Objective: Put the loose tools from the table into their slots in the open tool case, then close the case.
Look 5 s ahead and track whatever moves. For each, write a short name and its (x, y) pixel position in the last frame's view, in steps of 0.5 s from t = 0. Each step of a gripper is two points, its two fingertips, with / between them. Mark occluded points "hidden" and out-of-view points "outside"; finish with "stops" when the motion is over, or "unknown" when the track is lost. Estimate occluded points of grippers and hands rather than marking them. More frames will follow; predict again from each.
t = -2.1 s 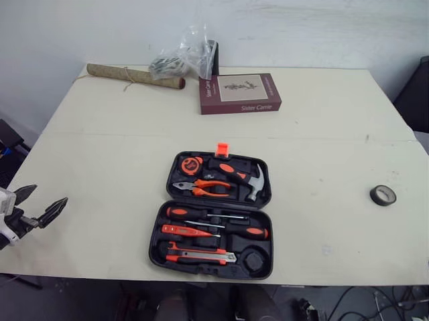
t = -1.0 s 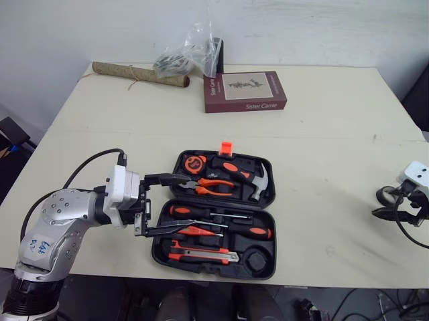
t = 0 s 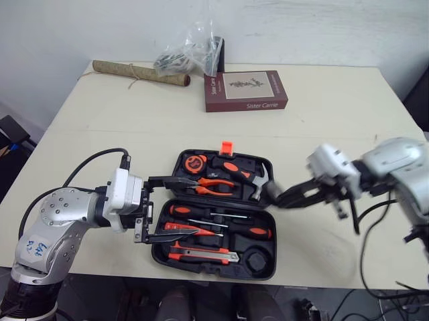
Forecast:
black tape roll: (271, 192) (249, 251) (261, 257) (263, 259) (263, 259) (263, 259) (262, 257) (260, 249) (263, 242) (264, 237) (265, 235)
black tool case with orange latch: (214, 214) (214, 214) (218, 213) (220, 213) (221, 213) (221, 213) (219, 211) (218, 205) (222, 200) (224, 195) (224, 194)
left gripper: (198, 183)/(199, 231) (194, 198)/(195, 244) (192, 200)/(194, 246) (191, 201)/(194, 247) (184, 200)/(188, 244) (167, 194)/(171, 220) (161, 190)/(162, 193) (173, 189)/(175, 193) (157, 180)/(164, 189) (153, 172)/(162, 183) (167, 168)/(172, 176)
right gripper: (274, 198)/(273, 204) (253, 257)/(253, 267) (267, 261)/(267, 272) (259, 255)/(260, 262) (254, 254)/(256, 258) (267, 239)/(269, 242) (279, 208)/(279, 210) (265, 197)/(264, 201) (279, 183)/(275, 191) (284, 174)/(278, 183) (275, 171)/(271, 178)

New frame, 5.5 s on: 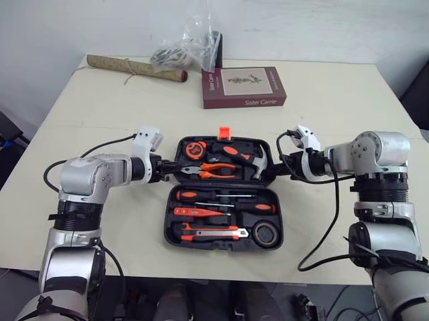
black tape roll: (265, 234) (267, 225) (271, 220) hidden hidden hidden hidden hidden hidden hidden hidden
black tool case with orange latch: (224, 193) (228, 187) (233, 188) (237, 207) (235, 207) (229, 199) (226, 193) (227, 194) (227, 195) (222, 195) (217, 192)
left gripper: (181, 165)/(182, 169) (176, 162)/(178, 167) (170, 163)/(175, 173) (98, 173)/(117, 189) (184, 171)/(186, 175) (184, 181)/(185, 184) (205, 186)/(206, 189) (241, 184)/(242, 186) (244, 183)/(244, 186) (239, 184)/(239, 187) (236, 184)/(237, 187)
right gripper: (265, 168)/(263, 173) (277, 164)/(273, 170) (290, 165)/(283, 171) (314, 199)/(306, 216) (271, 245)/(271, 248) (264, 209)/(264, 212) (264, 192)/(264, 195) (268, 204)/(268, 207) (260, 210)/(260, 213) (252, 209)/(251, 211) (246, 195)/(245, 197)

